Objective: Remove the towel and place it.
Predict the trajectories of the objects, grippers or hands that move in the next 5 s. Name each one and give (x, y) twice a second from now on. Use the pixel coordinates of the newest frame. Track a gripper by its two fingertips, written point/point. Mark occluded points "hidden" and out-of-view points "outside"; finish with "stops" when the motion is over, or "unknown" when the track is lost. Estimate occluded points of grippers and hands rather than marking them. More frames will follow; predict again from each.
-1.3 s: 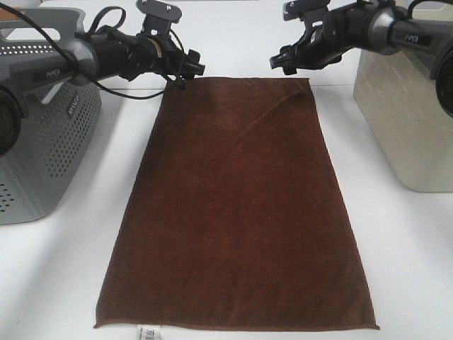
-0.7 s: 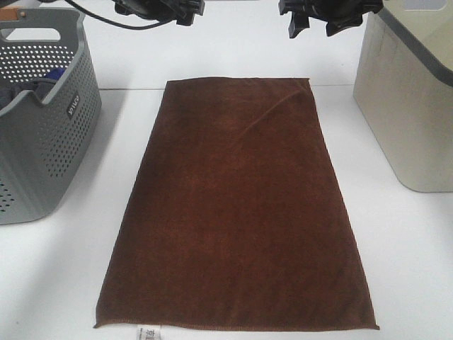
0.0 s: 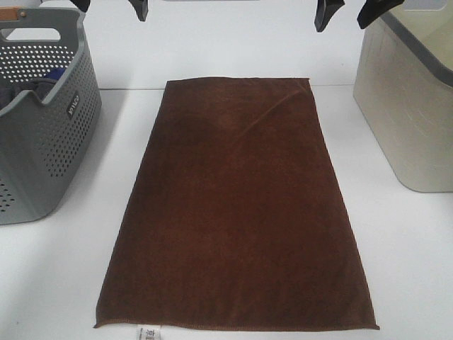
left gripper: (142, 21)/(84, 11) outside (26, 55)/(0, 50) outside outside outside outside outside outside outside outside
right gripper: (319, 31)/(362, 28) (340, 19)/(388, 18) (408, 109)/(452, 106) outside outside outside outside outside outside outside outside

